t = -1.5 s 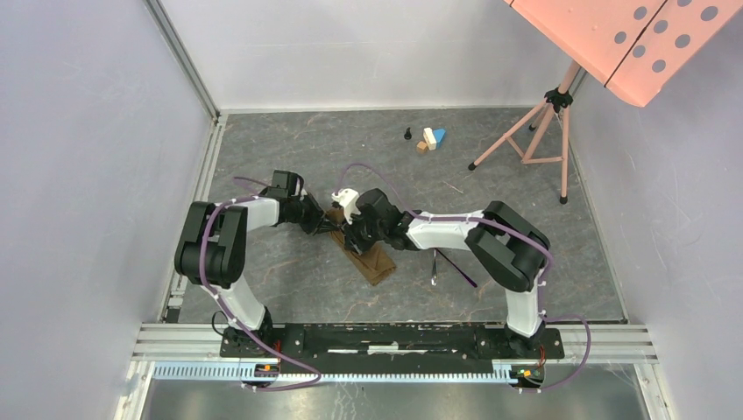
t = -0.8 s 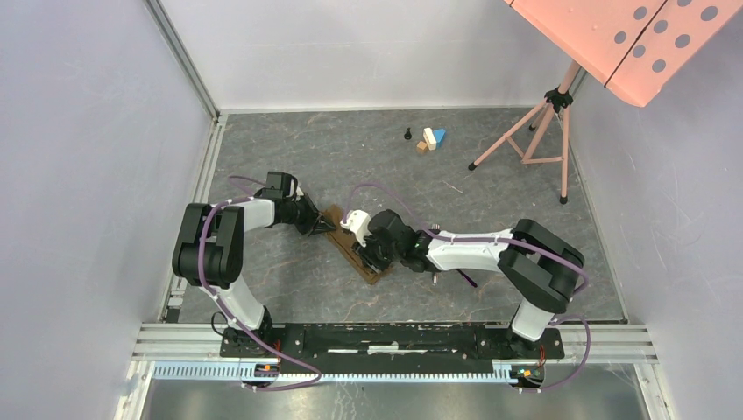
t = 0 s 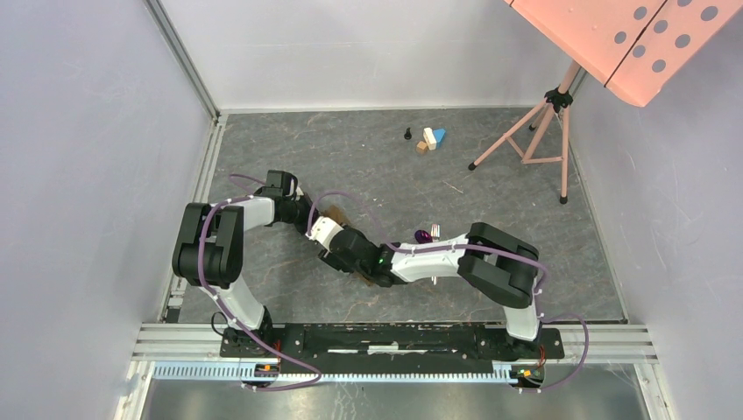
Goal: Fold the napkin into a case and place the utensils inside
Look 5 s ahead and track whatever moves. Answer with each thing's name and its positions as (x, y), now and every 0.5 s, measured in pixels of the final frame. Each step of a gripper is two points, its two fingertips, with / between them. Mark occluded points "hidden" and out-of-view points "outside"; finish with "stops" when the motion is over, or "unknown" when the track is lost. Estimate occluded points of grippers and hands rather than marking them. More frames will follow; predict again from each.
brown napkin: (358, 245) (346, 255) (334, 265) (326, 272) (335, 271) (344, 270) (342, 266) (343, 253) (347, 242) (347, 236) (366, 215)
robot's left gripper: (333, 228)/(333, 228) (328, 228)/(332, 224) (287, 202)/(294, 195) (276, 197)/(284, 190) (281, 201)/(289, 194) (320, 230)/(323, 227) (320, 236)/(321, 235) (313, 243)/(316, 240) (315, 237)/(325, 230) (331, 246)/(339, 239) (386, 219)/(392, 211)
robot's right gripper: (338, 257)/(348, 241) (344, 248)/(344, 248) (335, 255)/(335, 255) (321, 271)/(321, 271) (346, 264)/(348, 264) (349, 256)/(356, 246) (367, 302)/(367, 300) (376, 254)/(380, 248) (380, 249)/(391, 239) (357, 232)/(367, 230) (368, 165)/(383, 156)

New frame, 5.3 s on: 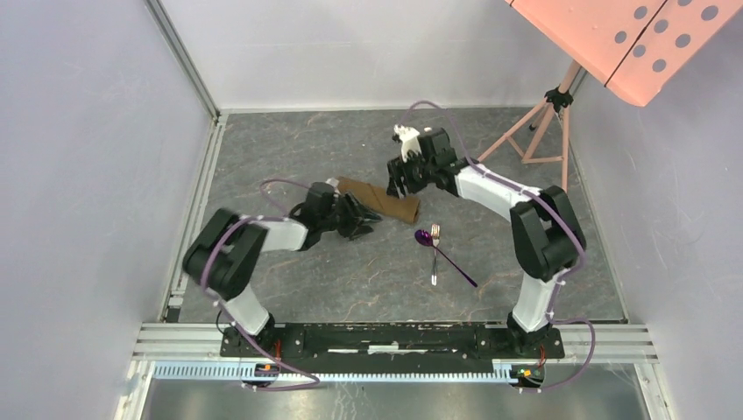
brown napkin: (380, 201) (376, 198) (377, 190) (380, 187) (384, 187) (388, 185) stops
robot's left gripper: (372, 226)/(380, 217) (338, 204)/(345, 193) (348, 195)/(354, 186) (361, 179)/(365, 174) (358, 194)/(363, 188) (364, 191)/(372, 183) (329, 161)/(342, 156) (316, 181)/(330, 177) (309, 180)/(322, 176) (308, 181)/(321, 176) (332, 194)/(339, 185)
robot's right gripper: (387, 193)/(401, 185) (389, 230)/(397, 227) (404, 194)/(414, 192) (386, 178)/(396, 176) (398, 179)/(406, 180) (410, 172)/(426, 169) (410, 248)/(425, 225) (438, 253)/(445, 239) (438, 255)/(442, 245) (440, 249)/(440, 249) (399, 185)/(399, 185)

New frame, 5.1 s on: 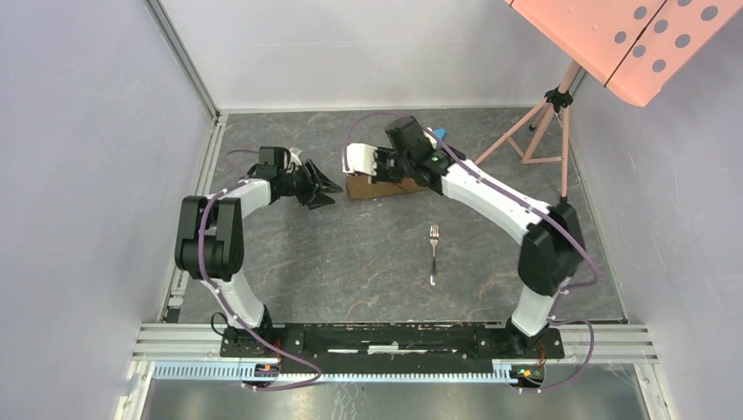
purple spoon: hidden hidden hidden (361, 188) (367, 186) (374, 184) (380, 182) stops
robot's left gripper: (335, 199)/(342, 190) (348, 183)/(351, 179) (349, 195)/(353, 189) (347, 198)/(351, 193) (347, 199)/(352, 193) (348, 198)/(352, 193) (348, 198)/(352, 193) (348, 198)/(353, 193) (346, 200)/(354, 191) (338, 196)/(347, 187) (336, 197)/(346, 189)
robot's right gripper: (375, 169)/(375, 169) (349, 182)/(349, 182) (345, 188)/(345, 188) (349, 190)/(349, 190) (357, 188)/(357, 188) (368, 184)/(368, 184) (378, 183)/(378, 183) (376, 178)/(376, 177) (373, 196)/(377, 165) (426, 234)/(456, 224) (428, 247)/(445, 248)

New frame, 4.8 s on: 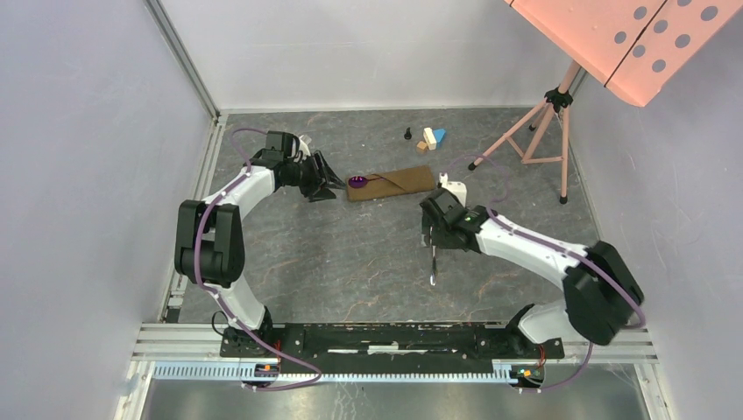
silver fork: (434, 254) (432, 254) hidden hidden hidden hidden hidden hidden hidden hidden (389, 187)
robot's left gripper: (337, 195)/(346, 187) (336, 196)/(346, 189) (335, 196)/(345, 189) (338, 199)/(348, 192) (343, 201)/(351, 194) (344, 201)/(351, 196) (345, 201)/(351, 196) (345, 201)/(352, 196) (345, 201)/(352, 196) (343, 200)/(351, 194) (323, 166)/(337, 161)
robot's right gripper: (428, 241)/(452, 241) (431, 252)/(434, 252) (414, 209)/(414, 209) (364, 166)/(364, 166) (359, 181)/(359, 181) (362, 189)/(362, 189) (370, 188)/(370, 188) (376, 186)/(376, 186) (381, 187)/(381, 187) (381, 193)/(380, 185) (388, 201)/(396, 166)

